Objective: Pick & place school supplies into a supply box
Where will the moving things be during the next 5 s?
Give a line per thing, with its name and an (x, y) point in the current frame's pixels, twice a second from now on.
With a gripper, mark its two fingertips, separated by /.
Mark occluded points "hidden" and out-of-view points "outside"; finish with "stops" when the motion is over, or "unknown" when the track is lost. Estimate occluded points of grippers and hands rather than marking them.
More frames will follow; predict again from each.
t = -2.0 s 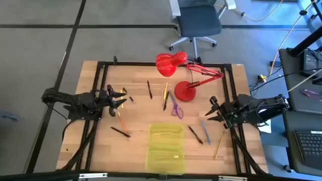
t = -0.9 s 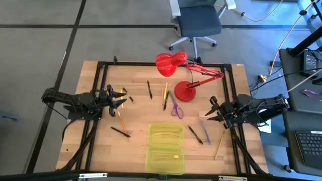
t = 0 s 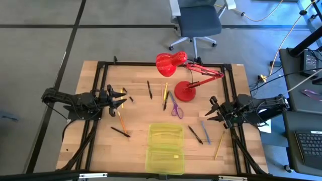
robot's left gripper: (126, 95)/(127, 99) (126, 95)/(127, 99) (126, 95)/(127, 99) (126, 95)/(127, 99) (126, 95)/(127, 99) (126, 94)/(127, 99) (126, 94)/(127, 99) (129, 96)/(129, 101) (126, 123)/(125, 128) (120, 131)/(120, 135) (120, 130)/(119, 135)
robot's right gripper: (207, 119)/(205, 116) (207, 119)/(205, 116) (207, 119)/(205, 116) (207, 119)/(205, 116) (207, 119)/(205, 116) (207, 118)/(205, 115) (206, 118)/(204, 115) (204, 112)/(203, 109) stops

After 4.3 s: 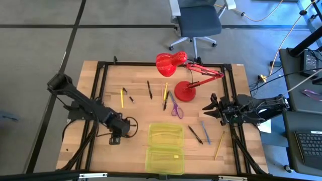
black pen: (121, 132) hidden hidden hidden hidden (150, 123) (158, 140) (166, 150) hidden hidden hidden
robot's left gripper: (120, 131)/(120, 136) (120, 130)/(119, 135) (120, 132)/(119, 134) (121, 134)/(121, 134) (144, 116)/(144, 117) (154, 122)/(154, 123) (160, 141)/(160, 142) (165, 151)/(165, 152) stops

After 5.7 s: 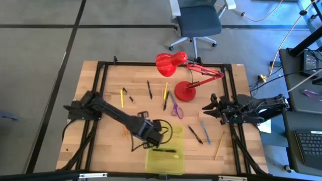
orange pencil: (124, 126) (124, 126) (124, 126) (124, 126) (124, 126) (124, 126) (125, 125) (128, 125) (142, 131) (155, 136) (168, 144)
robot's left gripper: (148, 126)/(149, 130) (129, 113)/(131, 118) (121, 107)/(124, 112) (122, 109)/(119, 114) (120, 111)/(118, 114) (120, 112)/(118, 115) (121, 113)/(118, 116) (119, 116)/(119, 117) (125, 123)/(125, 124) (143, 129)/(143, 130) (157, 149)/(157, 150)

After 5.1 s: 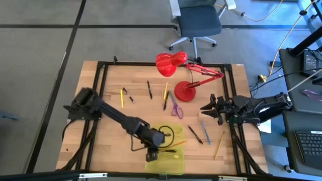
orange pencil: (171, 146) (163, 155) stops
robot's left gripper: (157, 152)/(157, 153) (152, 160)/(153, 161) (149, 160)/(149, 160) (147, 158)/(147, 158) (149, 156)/(149, 157) (146, 157)/(146, 158) (147, 157)/(147, 158) (147, 156)/(147, 158) (154, 141)/(153, 145) (151, 124)/(150, 128) (142, 111)/(141, 115)
robot's right gripper: (201, 112)/(201, 109) (201, 112)/(201, 109) (201, 112)/(200, 109) (201, 112)/(200, 109) (201, 112)/(200, 109) (201, 112)/(200, 109) (201, 112)/(200, 109) (201, 112)/(200, 109) (201, 112)/(201, 109) (203, 114)/(202, 111) (199, 123)/(200, 121)

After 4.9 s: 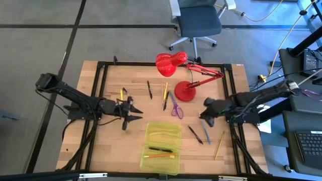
black pen: (196, 135) (196, 135) (196, 135) (196, 135) (195, 135) (194, 137) (194, 140) (194, 139) (174, 149) (168, 152) (169, 151)
robot's right gripper: (199, 118)/(200, 116) (200, 135)/(202, 133) (200, 140)/(202, 137) (198, 142)/(202, 138) (200, 142)/(201, 140) (200, 142)/(201, 140) (200, 144)/(201, 143) (200, 144)/(201, 142) (176, 151)/(176, 149) (173, 157)/(173, 155) (174, 151)/(174, 149)

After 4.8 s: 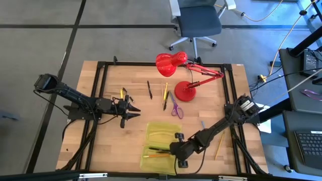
blue pen: (206, 132) (206, 132) (206, 132) (206, 132) (206, 132) (206, 132) (206, 132) (206, 132) (205, 133) (200, 135) (190, 135)
robot's right gripper: (173, 154)/(173, 153) (174, 150)/(174, 148) (176, 153)/(176, 149) (193, 142)/(195, 138) (203, 138)/(206, 135) (205, 138)/(208, 136) (204, 139)/(210, 135) (208, 142)/(214, 140) (208, 142)/(211, 140) (211, 138)/(212, 138) (194, 140)/(195, 139)

